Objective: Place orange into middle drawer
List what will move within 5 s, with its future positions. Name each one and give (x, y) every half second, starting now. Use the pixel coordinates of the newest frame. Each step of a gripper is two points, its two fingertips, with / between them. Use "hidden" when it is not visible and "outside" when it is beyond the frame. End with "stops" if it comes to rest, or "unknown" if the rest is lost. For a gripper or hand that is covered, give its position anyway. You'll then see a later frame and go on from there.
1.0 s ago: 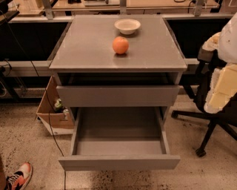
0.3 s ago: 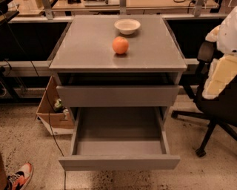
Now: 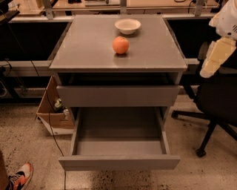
orange: (120, 45) (120, 45) (120, 45) (120, 45) (120, 45) (120, 45) (120, 45) (120, 45) (120, 45) (122, 45) (126, 44)
robot gripper with yellow fingers: (205, 75)/(211, 23) (200, 72)/(207, 22) (175, 54)/(183, 20) (147, 37)/(156, 19) (136, 38)/(143, 23) (126, 40)/(130, 27) (120, 45)/(124, 36) (113, 46)/(119, 38) (107, 49)/(114, 42) (108, 50)/(116, 42) (117, 48)/(122, 42)

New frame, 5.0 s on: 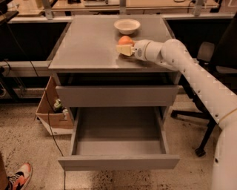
orange: (126, 44) (124, 44) (123, 44) (119, 65) (114, 86) (117, 96) (120, 106) (130, 114) (141, 124) (141, 127) (137, 132)
robot gripper with yellow fingers: (117, 48)/(122, 42) (116, 51)/(122, 39) (115, 54)/(123, 36) (112, 76)/(118, 56) (110, 98)/(112, 76) (114, 108)/(115, 87) (118, 117)/(118, 98) (128, 124)/(128, 106) (139, 133)/(139, 117) (139, 136)/(139, 120) (135, 140)/(135, 125)

